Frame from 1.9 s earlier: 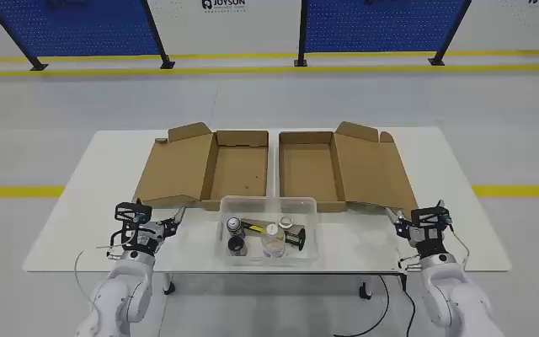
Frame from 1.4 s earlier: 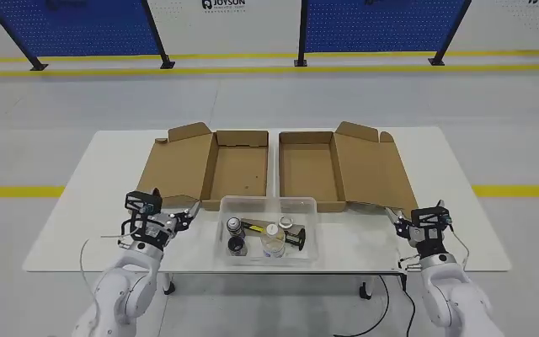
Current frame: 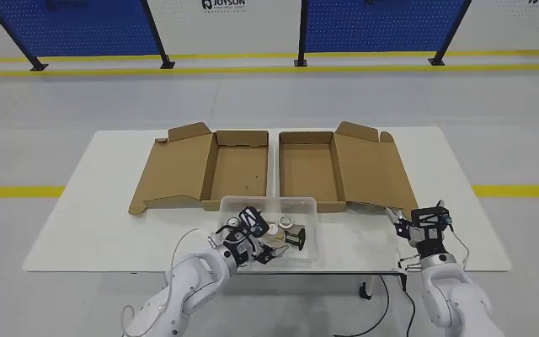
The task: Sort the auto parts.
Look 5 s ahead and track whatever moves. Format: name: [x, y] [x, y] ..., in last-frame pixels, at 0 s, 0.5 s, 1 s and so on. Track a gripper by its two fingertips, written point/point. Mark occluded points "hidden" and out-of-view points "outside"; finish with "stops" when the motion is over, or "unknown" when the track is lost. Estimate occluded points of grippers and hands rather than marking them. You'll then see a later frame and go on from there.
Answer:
clear plastic water bottle: [273, 241] [274, 238] [276, 235] [277, 230] [273, 228] [262, 214] [248, 188] [234, 162] [232, 154] stops
robot's left gripper: [256, 210]/[288, 251] [260, 216]/[291, 252] [262, 217]/[289, 248] [273, 220]/[290, 239] [265, 201]/[283, 221] [265, 227]/[278, 257] [243, 178]/[263, 198] [220, 148]/[244, 156] [218, 149]/[241, 155] [218, 144]/[242, 149] [218, 145]/[240, 148]

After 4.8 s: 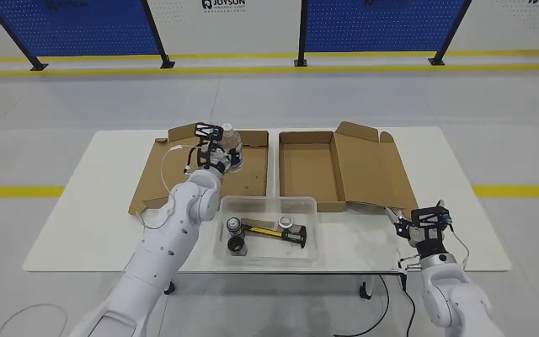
clear plastic water bottle: [232, 149] [229, 157] [227, 163] [225, 165] stops
robot's left gripper: [219, 140]/[242, 144] [216, 153]/[238, 155] [211, 154]/[241, 159] [200, 147]/[241, 154] [196, 143]/[241, 159] [230, 181]/[259, 221] [232, 202]/[255, 243] [231, 201]/[252, 242] [232, 204]/[252, 239] [234, 210]/[250, 238] [236, 217]/[245, 233]

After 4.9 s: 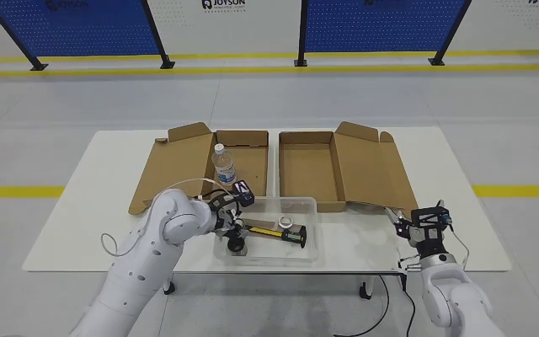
small spray can: [237, 229] [237, 229] [237, 229] [243, 228] [258, 230] [250, 230] [237, 195] [226, 183] [222, 180] [220, 183] [220, 185]
robot's left gripper: [236, 215]/[248, 235] [234, 216]/[245, 234] [237, 219]/[246, 234] [240, 213]/[249, 228] [257, 216]/[263, 235] [250, 216]/[255, 235] [233, 183]/[243, 198] [220, 172]/[233, 184] [218, 168]/[231, 179] [217, 172]/[230, 183] [219, 174]/[231, 184]

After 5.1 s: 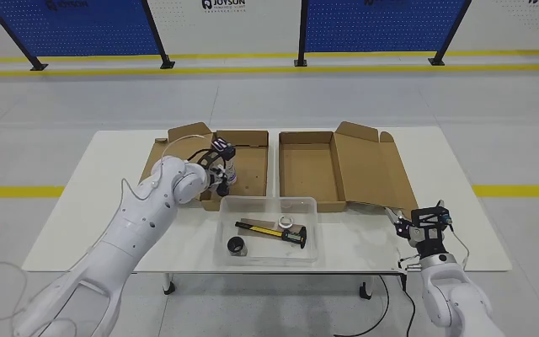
dark jar with black lid: [237, 247] [237, 247] [237, 247] [237, 247] [237, 247] [237, 247] [237, 247] [237, 247] [237, 247] [242, 244] [253, 238]
robot's left gripper: [218, 174]/[231, 184] [212, 171]/[230, 185] [207, 162]/[232, 182] [211, 166]/[238, 200] [241, 210]/[248, 239] [238, 216]/[243, 243] [234, 221]/[238, 245] [234, 225]/[237, 246] [236, 228]/[238, 247] [239, 238]/[239, 241] [247, 227]/[248, 228]

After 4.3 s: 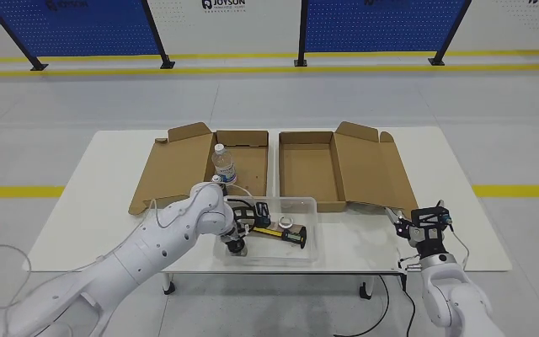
dark jar with black lid: [237, 247] [249, 240] [260, 234] [260, 217] [254, 193] [249, 174] [251, 178] [254, 181] [256, 185] stops
robot's left gripper: [238, 231]/[240, 247] [242, 235]/[242, 236] [260, 221]/[261, 222] [260, 224]/[260, 226] [255, 184]/[256, 185] [246, 168]/[247, 169] [247, 171]/[248, 173] [251, 177]/[252, 178] [252, 179]/[254, 182] [251, 173]/[256, 181] [237, 148]/[262, 173]

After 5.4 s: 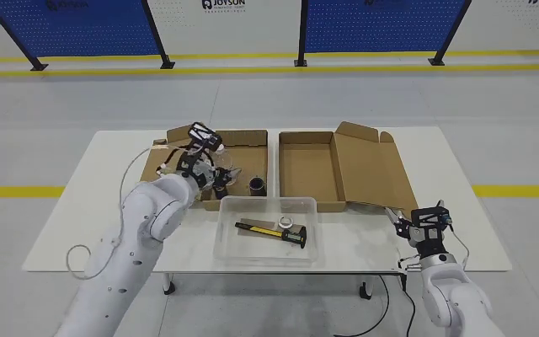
robot's left gripper: [199, 147]/[242, 173] [134, 168]/[187, 180] [118, 178]/[174, 187] stops
robot's right gripper: [391, 206]/[447, 202] [391, 206]/[447, 202] [391, 206]/[447, 202] [332, 204]/[379, 178] [286, 223]/[319, 187] [284, 226]/[315, 190] [282, 228]/[312, 190] [277, 242]/[300, 200] [273, 245]/[293, 206] [276, 246]/[289, 205] [275, 249]/[286, 207]

